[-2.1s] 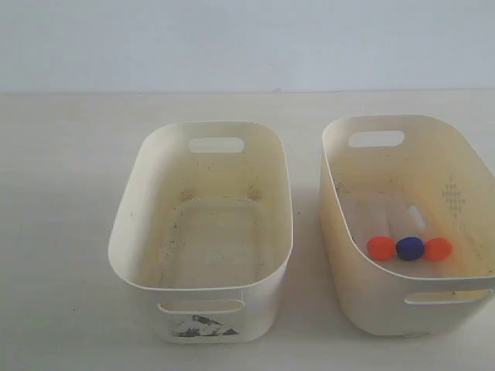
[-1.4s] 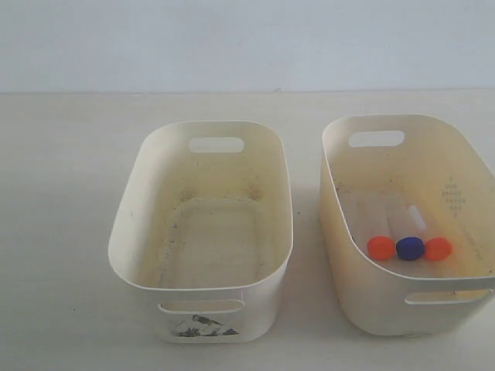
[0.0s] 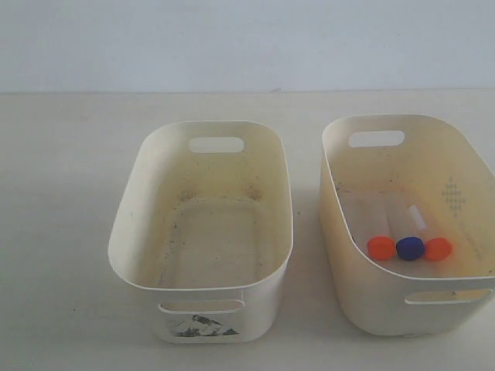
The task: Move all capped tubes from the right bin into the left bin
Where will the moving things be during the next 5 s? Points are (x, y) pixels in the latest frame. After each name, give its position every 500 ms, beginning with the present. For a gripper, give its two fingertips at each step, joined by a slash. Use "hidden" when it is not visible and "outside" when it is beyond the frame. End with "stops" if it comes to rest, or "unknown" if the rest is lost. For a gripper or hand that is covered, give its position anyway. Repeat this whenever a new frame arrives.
robot's right gripper: outside outside outside (482, 75)/(482, 75) (466, 63)/(467, 63) (455, 132)/(455, 132) (443, 175)/(443, 175) (432, 181)/(432, 181) (416, 214)/(416, 214) (406, 231)/(406, 231) (417, 257)/(417, 257)

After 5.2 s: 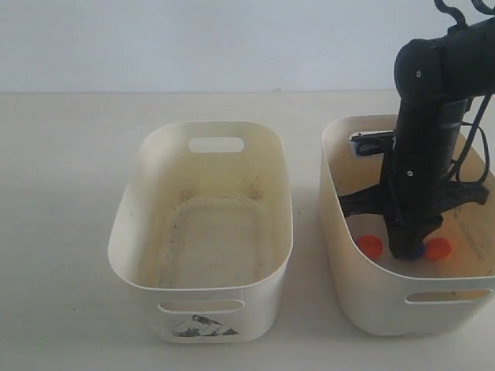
orange-capped clear tube: (369, 226) (372, 226) (374, 226) (376, 227) (377, 228) (378, 229) (385, 218) (332, 158) (233, 112) (226, 177) (227, 235)
blue-capped clear tube: (402, 226) (402, 226) (402, 226) (403, 227) (404, 227) (405, 228) (403, 228) (386, 228) (367, 229) stops
robot's right gripper: (413, 257)/(421, 257) (394, 240)/(435, 238) (401, 232)/(444, 228) (407, 230)/(440, 227) (390, 237)/(423, 238) (378, 241)/(410, 244) (380, 255)/(410, 256) (374, 156)/(406, 161) (236, 158)/(264, 156) (244, 146)/(272, 144) (267, 151)/(269, 151)

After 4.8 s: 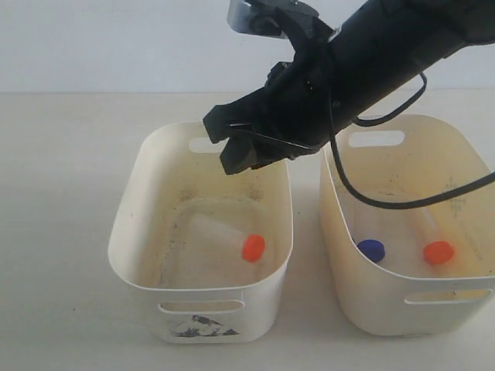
orange-capped clear tube: (227, 237) (229, 229) (238, 217) stops
blue-capped clear tube: (367, 229) (367, 229) (367, 229) (367, 229) (367, 229) (367, 229) (367, 229) (367, 229) (369, 229) (375, 229) (386, 211)
robot's right gripper: (243, 149)/(273, 148) (353, 149)/(354, 149) (449, 162)/(451, 162) (442, 193)/(444, 193) (419, 204)/(420, 204) (412, 213)/(412, 213) (408, 218)/(408, 218) (411, 266)/(411, 266) (377, 252)/(426, 258) (368, 243)/(416, 250) (384, 255)/(414, 259)

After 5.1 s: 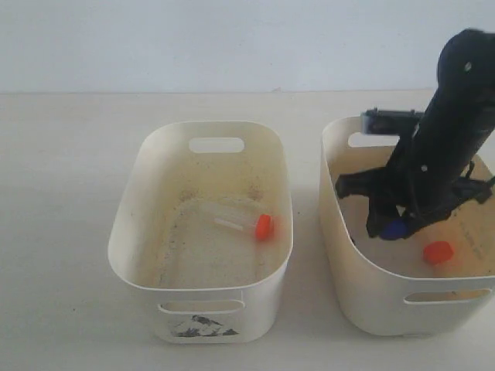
blue-capped clear tube: (388, 207) (308, 158) (228, 110) (209, 234) (200, 266) (200, 267) (200, 267) (200, 267) (200, 267) (200, 267) (195, 267)
orange-capped clear tube: (428, 230) (428, 230) (428, 230) (428, 230) (428, 230) (428, 230) (428, 230) (428, 230) (428, 230) (428, 230) (391, 223)
cream bin with checkered logo: (412, 224) (412, 224) (412, 224) (412, 224) (412, 224) (412, 224) (412, 224) (412, 224) (411, 224) (409, 224) (391, 228)
robot's right gripper: (385, 235)/(417, 239) (347, 114)/(377, 121) (243, 142)/(274, 140) (252, 186)/(257, 186) (389, 125)/(391, 125) (443, 183)/(445, 183) (427, 211)/(427, 211) (419, 235)/(419, 235) (406, 248)/(406, 248) (380, 231)/(380, 231) (327, 211)/(391, 223)

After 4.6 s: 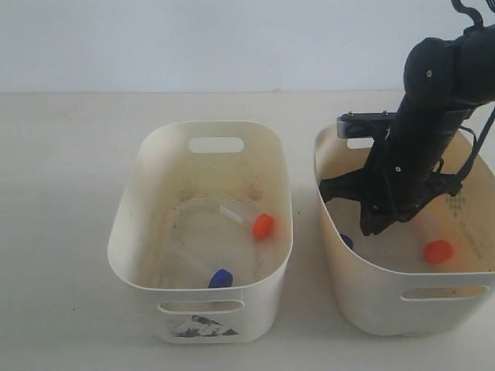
orange-capped clear tube: (241, 214) (234, 213) stops
orange-capped clear tube: (428, 230) (381, 221) (386, 220) (390, 219) (395, 218) (402, 216) (405, 211) (407, 207) hidden (375, 205) (370, 202)
cream bin with checkered logo: (408, 224) (387, 229) (387, 228) (388, 228) (394, 225) (403, 222) (407, 219) stops
robot's right gripper: (378, 231)/(381, 231) (316, 205)/(380, 220) (325, 220)/(391, 230) (334, 200)/(401, 202) (356, 223)/(426, 219) (372, 248)/(441, 236) (377, 241)/(444, 224) (391, 252)/(452, 227) (428, 264)/(429, 264) (433, 201)/(433, 201) (287, 136)/(287, 136)

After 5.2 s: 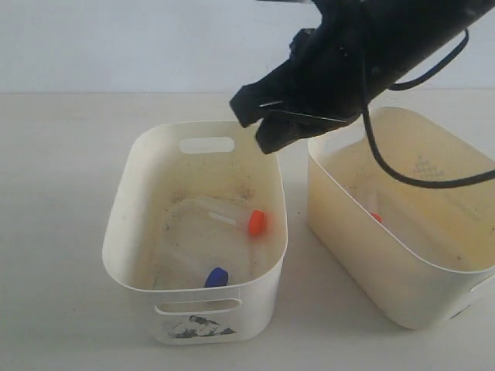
blue-capped clear tube: (193, 267) (193, 267) (193, 267) (193, 267) (193, 267) (193, 267) (193, 267) (193, 267) (193, 267) (193, 267) (166, 278)
orange-capped clear tube: (370, 202) (370, 202) (370, 202) (370, 202) (370, 202) (370, 202) (370, 202) (379, 204) (348, 194) (253, 164) (220, 223)
robot's right gripper: (285, 129)/(285, 129) (423, 128)/(424, 128) (424, 151)/(424, 151) (413, 195)/(413, 195) (384, 216)/(398, 218) (367, 216)/(414, 225) (359, 214)/(410, 224) (374, 233)/(403, 239) (395, 196)/(428, 200) (290, 123)/(319, 126) (256, 139)/(259, 139)

